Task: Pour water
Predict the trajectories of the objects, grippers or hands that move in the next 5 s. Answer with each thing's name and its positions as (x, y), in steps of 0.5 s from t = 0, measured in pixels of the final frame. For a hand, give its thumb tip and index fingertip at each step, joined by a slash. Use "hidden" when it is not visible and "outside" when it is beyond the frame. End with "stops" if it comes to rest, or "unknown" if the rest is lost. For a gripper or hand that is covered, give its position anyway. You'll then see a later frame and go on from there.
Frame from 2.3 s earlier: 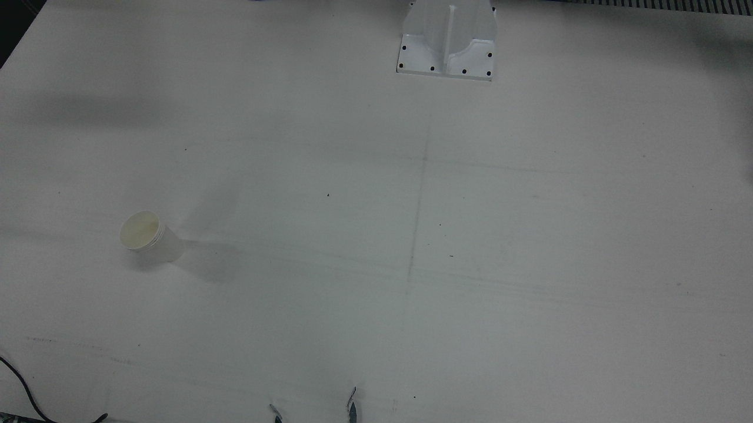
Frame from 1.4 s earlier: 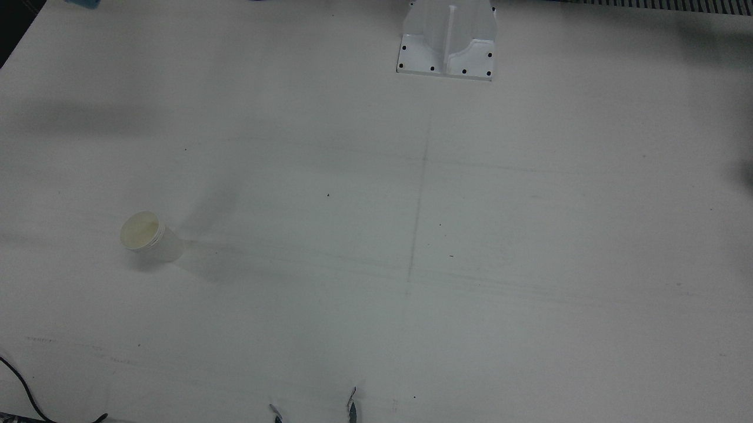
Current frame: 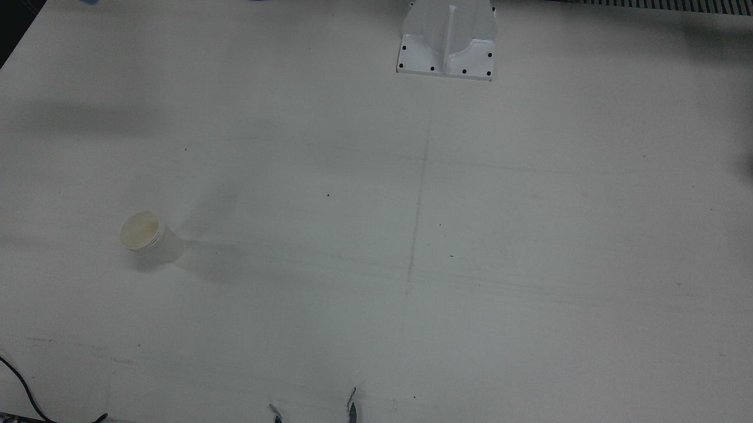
white paper cup stack: (151, 236) (151, 236) (151, 236) (151, 236) (151, 236) (151, 236) (151, 236) (151, 236) (150, 236) (137, 232) (124, 227)
left robot hand: outside outside outside (80, 189)/(8, 275) (134, 182)/(39, 265) (145, 188)/(58, 272) (151, 196)/(76, 281) (168, 200)/(103, 282) (185, 204)/(130, 281) (170, 215)/(132, 268) (155, 226)/(135, 254)

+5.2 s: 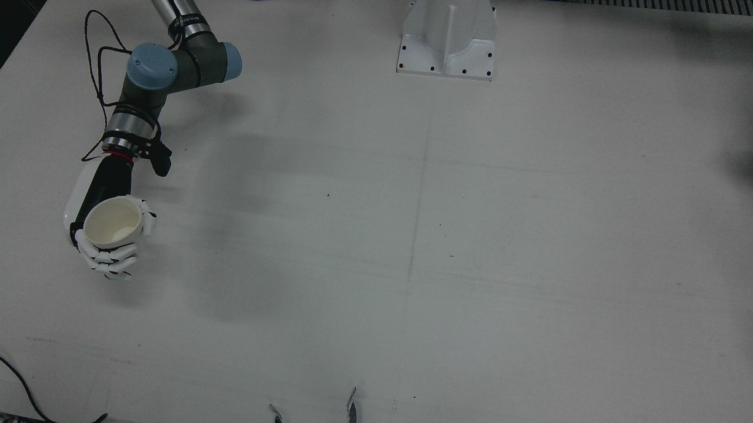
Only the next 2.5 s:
white paper cup stack: (119, 226) (120, 207) (122, 189) (171, 170) (269, 151) (366, 132)
beige cup: hidden hidden (485, 209) (472, 199) (447, 179) (422, 160)
left robot hand: (148, 231)/(136, 248) (152, 218)/(139, 234) (157, 204)/(142, 221) (203, 182)/(192, 204) (290, 151)/(289, 184) (376, 121)/(386, 165)
right robot hand: outside outside (485, 179)/(459, 222) (474, 169)/(447, 212) (452, 151)/(423, 191) (431, 133)/(400, 170)

